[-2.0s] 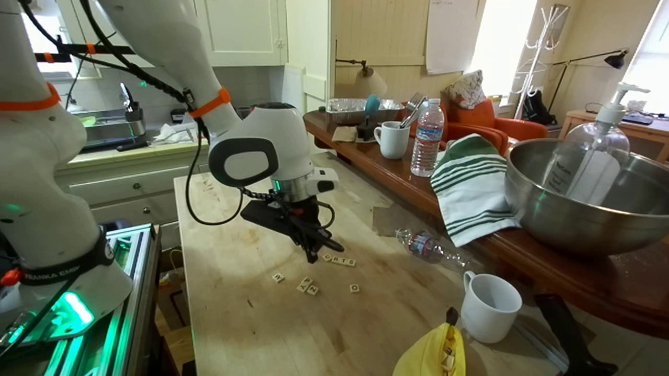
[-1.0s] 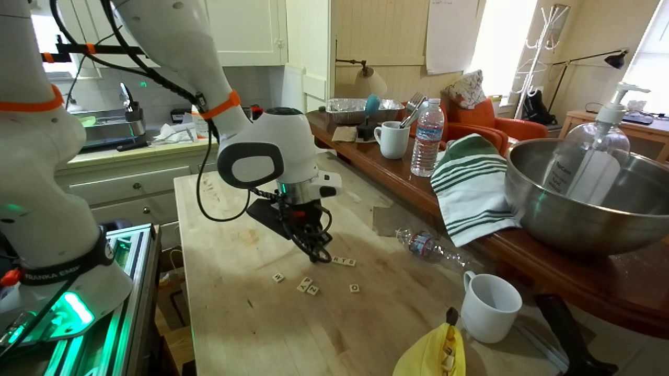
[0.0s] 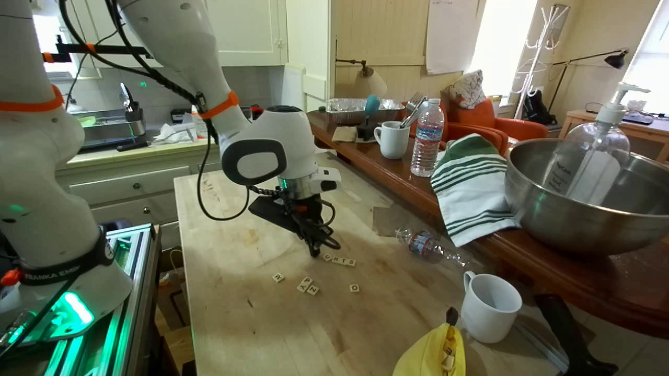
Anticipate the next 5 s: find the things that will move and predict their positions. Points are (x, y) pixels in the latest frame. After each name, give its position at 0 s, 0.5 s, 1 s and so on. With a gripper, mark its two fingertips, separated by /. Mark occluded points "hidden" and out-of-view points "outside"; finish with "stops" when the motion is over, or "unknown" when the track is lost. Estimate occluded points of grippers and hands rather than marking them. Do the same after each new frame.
gripper: (316, 254)/(316, 254) (320, 252)/(320, 252) (323, 250)/(323, 250) (323, 250)/(323, 250) (323, 250)/(323, 250) (321, 250)/(321, 250) (321, 250)/(320, 250) (320, 249)/(320, 249) (322, 251)/(322, 251) (324, 255)/(323, 255) (333, 257)/(332, 257)

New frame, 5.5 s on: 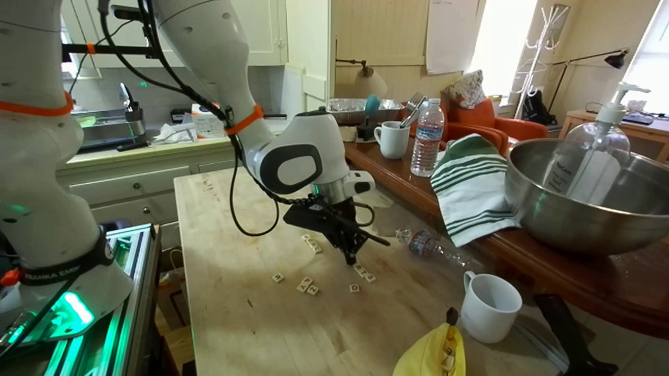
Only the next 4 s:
gripper: (352, 263)/(352, 263) (358, 269)/(358, 269) (341, 252)/(340, 252) (318, 237)/(313, 234) (320, 234)/(304, 222) (317, 235)/(300, 220) (316, 234)/(300, 218) (315, 227)/(300, 212) (313, 224)/(298, 209)

